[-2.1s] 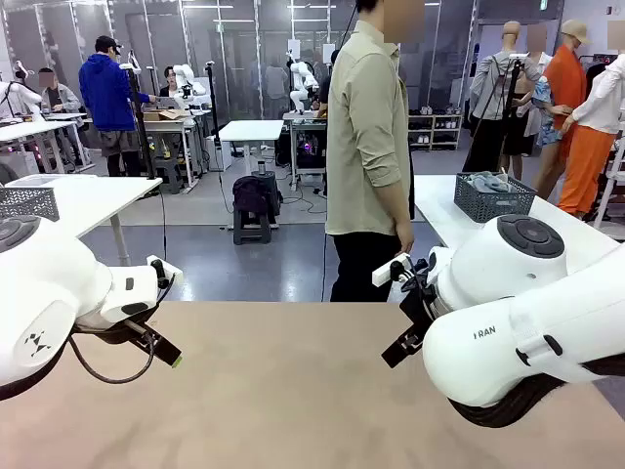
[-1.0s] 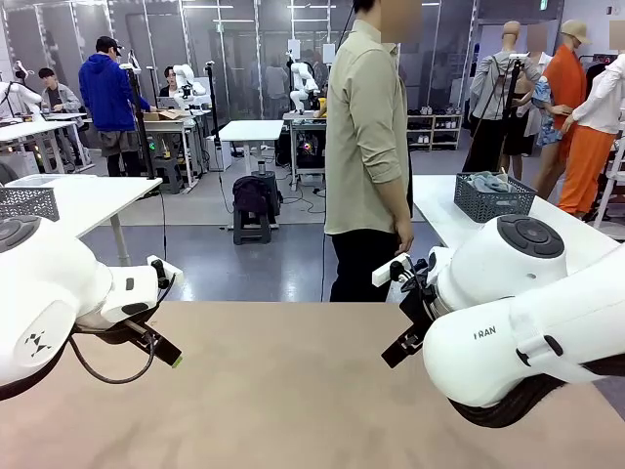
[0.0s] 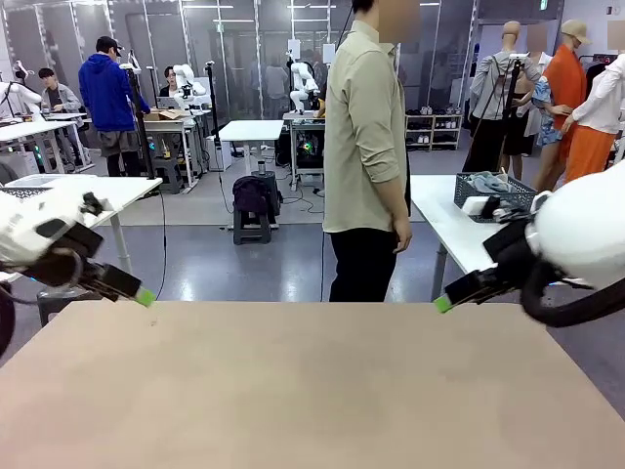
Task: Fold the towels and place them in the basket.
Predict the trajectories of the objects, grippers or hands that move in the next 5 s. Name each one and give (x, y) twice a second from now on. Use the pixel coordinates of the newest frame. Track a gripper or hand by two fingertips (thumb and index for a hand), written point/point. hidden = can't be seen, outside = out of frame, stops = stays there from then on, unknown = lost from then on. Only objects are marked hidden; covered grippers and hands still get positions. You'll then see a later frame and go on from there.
dark gray plastic basket: (493, 197) (493, 197) (493, 197) (493, 197) (493, 197) (493, 197) (493, 197) (493, 197) (491, 197) (481, 196) (473, 191)
pale gray towel: (488, 184) (488, 184) (488, 184) (488, 184) (488, 184) (488, 184) (488, 184) (488, 184) (487, 184) (479, 183) (470, 177)
hand on the left: (407, 246)/(394, 252) (407, 246)/(394, 252) (408, 248)/(394, 254) (409, 250)/(394, 257) (409, 252)/(394, 259) (409, 259)/(394, 266) (436, 236)/(425, 244) (469, 210)/(464, 219) (491, 200)/(495, 211) (492, 190)/(496, 201) (490, 177)/(496, 189)
robot's left gripper: (148, 299)/(119, 294) (95, 261)/(78, 271) (35, 272)/(11, 280) (8, 218)/outside outside outside outside outside outside outside outside
robot's right gripper: (476, 301)/(442, 306) (510, 295)/(488, 282) (571, 288)/(547, 270) (594, 230)/(567, 215) (608, 200)/(576, 188) (608, 202)/(576, 190) (608, 201)/(577, 189) outside/(607, 152) outside outside outside

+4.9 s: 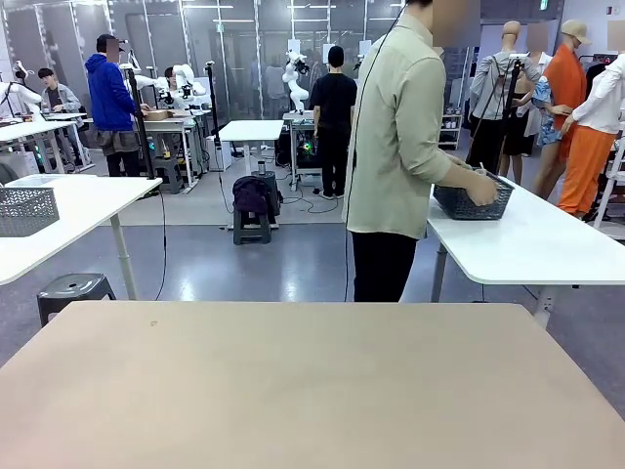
dark gray plastic basket: (474, 195) (468, 172) (470, 149) (482, 138) (485, 130) (489, 128) (493, 126) (526, 187) (561, 229) (572, 235) (572, 235)
green towel: hidden hidden hidden hidden (467, 156) (454, 163) (440, 170) stops
green towel: hidden hidden hidden hidden (465, 162) (452, 166) (439, 170) stops
pale gray towel: (473, 182) (461, 160) (458, 142) (463, 140) (450, 184) (451, 186) stops
hand on the left: (492, 182)/(498, 193) (480, 157)/(486, 169) (475, 135)/(484, 143) (481, 128)/(493, 134) (490, 123)/(498, 129) (492, 116)/(500, 123) (493, 109)/(501, 116) (453, 193)/(452, 203) (379, 256)/(372, 265) (355, 261)/(346, 268) (388, 262)/(375, 269)
hand on the right: (469, 169)/(477, 172) (457, 148)/(465, 149) (448, 126)/(457, 126) (455, 121)/(465, 120) (452, 120)/(462, 118) (461, 115)/(471, 113) (471, 109)/(481, 107) (501, 167)/(515, 163) (532, 199)/(550, 197) (525, 198)/(541, 196) (491, 187)/(501, 182)

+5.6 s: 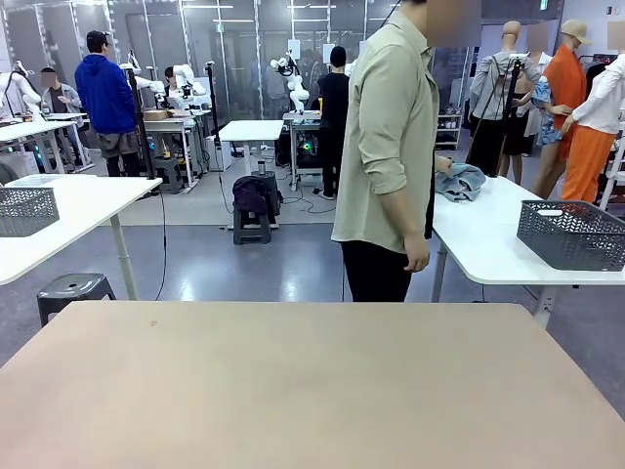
light blue towel: (457, 180) (460, 175) (474, 149) (484, 171) (390, 208) (324, 230) (286, 243) (295, 272) (293, 375) (295, 399) (296, 389)
green towel: (440, 170) (442, 170) (448, 172) (450, 172) stops
hand on the left: (427, 263)/(410, 271) (434, 260)/(420, 269) (447, 237)/(442, 248) (462, 130)/(467, 138) (400, 156)/(400, 164) (317, 175)/(317, 184) (242, 185)/(245, 195) (208, 210)/(210, 227) (211, 276)/(207, 295) (233, 326)/(229, 341) (243, 311)/(238, 327)
hand on the right: (450, 175)/(454, 166) (456, 155)/(462, 152) (475, 123)/(481, 121) (470, 123)/(478, 123) (407, 166)/(412, 175) (360, 186)/(360, 204) (352, 211)/(348, 222) (383, 216)/(375, 229) (391, 282)/(388, 297) (370, 332)/(371, 347) (373, 321)/(381, 334)

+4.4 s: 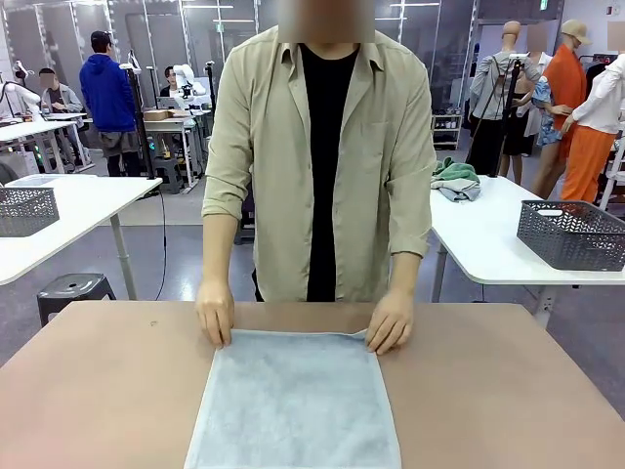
light blue towel: (295, 402) (296, 391) stops
hand on the left: (230, 329)/(228, 344) (241, 314)/(236, 330) (258, 284)/(258, 295) (296, 269)/(294, 279) (339, 259)/(332, 268) (382, 249)/(371, 258) (402, 238)/(389, 247) (430, 211)/(423, 219) outside outside outside
hand on the right: (369, 334)/(369, 350) (372, 324)/(379, 337) (397, 272)/(406, 283) (409, 235)/(417, 241) (416, 203)/(423, 204) (423, 171)/(430, 168) (440, 155)/(448, 155) outside outside outside outside
robot's left gripper: outside outside outside outside (31, 162)/(15, 129) (95, 246)/(112, 198) (67, 319)/(104, 265) (61, 324)/(99, 270) (61, 324)/(99, 270) (118, 355)/(149, 302) (160, 409)/(183, 356)
robot's right gripper: outside outside outside outside (561, 169)/(533, 187) (472, 230)/(470, 273) (463, 286)/(478, 340) (460, 297)/(480, 353) (461, 296)/(481, 352) (427, 323)/(443, 377) (411, 381)/(424, 435)

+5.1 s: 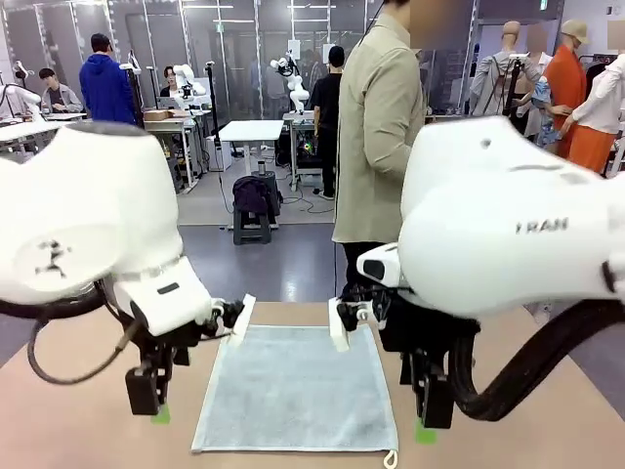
green towel: hidden (445, 169) (502, 153) (490, 211) (472, 215) (458, 218) stops
hand on the left: outside (473, 163)/(474, 173) (517, 117)/(520, 125) (483, 182)/(482, 195) (460, 196)/(455, 208) (445, 208)/(438, 219) (465, 210)/(461, 221) (486, 211)/(484, 222) (497, 220)/(494, 230) (500, 226)/(497, 235) (495, 226)/(499, 234)
hand on the right: outside (442, 147)/(452, 145) (479, 112)/(486, 107) (458, 166)/(465, 170) outside outside outside outside outside (434, 195)/(438, 199) (435, 197)/(440, 202)
robot's left gripper: (162, 420)/(186, 367) (173, 459)/(194, 404) outside/(204, 429) outside/(213, 431) outside/(210, 427) outside/(210, 427) outside/(206, 428) outside/(206, 428) outside/(206, 437) (200, 458)/(205, 441) (201, 444)/(202, 440)
robot's right gripper: (408, 391)/(423, 445) (393, 412)/(405, 465) (388, 418)/outside (385, 422)/outside (387, 429)/outside (387, 428)/outside (389, 431)/outside (385, 433)/outside (386, 438)/outside (385, 445)/(387, 467) (385, 452)/(385, 455)

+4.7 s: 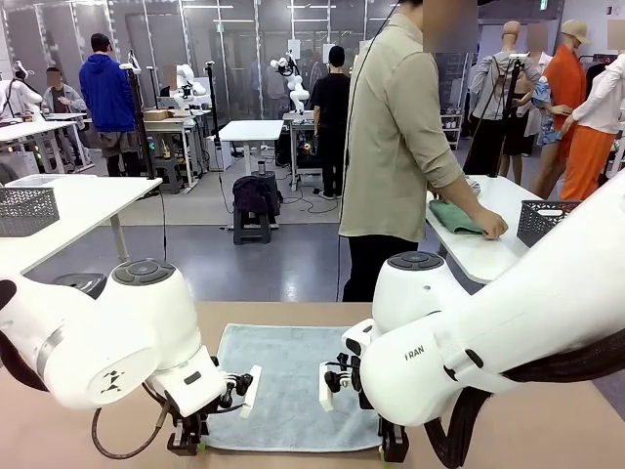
light blue towel: (296, 389) (295, 389) (294, 388) (293, 385) (291, 379) (290, 373) (291, 365) (291, 357) (290, 352) stops
green towel: (457, 217) (457, 217) (450, 206) (444, 196) (447, 205) (449, 210) hidden hidden hidden hidden (498, 246)
hand on the left: (502, 228)/(499, 236) (491, 226)/(499, 232) (469, 196)/(472, 206) (454, 172)/(451, 183) (463, 195)/(466, 202) (469, 209)/(475, 215) (470, 211)/(475, 217) outside outside outside (514, 242)/(519, 252)
robot's left gripper: (201, 448)/(203, 442) (201, 444)/(202, 440) (202, 444)/(203, 440) (200, 433)/(201, 429) (191, 416)/(192, 413) (193, 385)/(194, 382) (203, 349)/(204, 347) (208, 324)/(209, 321) (210, 320)/(211, 318) (211, 320)/(212, 317) (213, 314)/(214, 312)
robot's right gripper: (385, 450)/(386, 461) (385, 451)/(385, 456) (384, 450)/(385, 455) (384, 443)/(384, 448) (385, 428)/(386, 433) (380, 393)/(381, 398) (373, 355)/(373, 359) (369, 331)/(369, 335) (364, 319)/(364, 323) stops

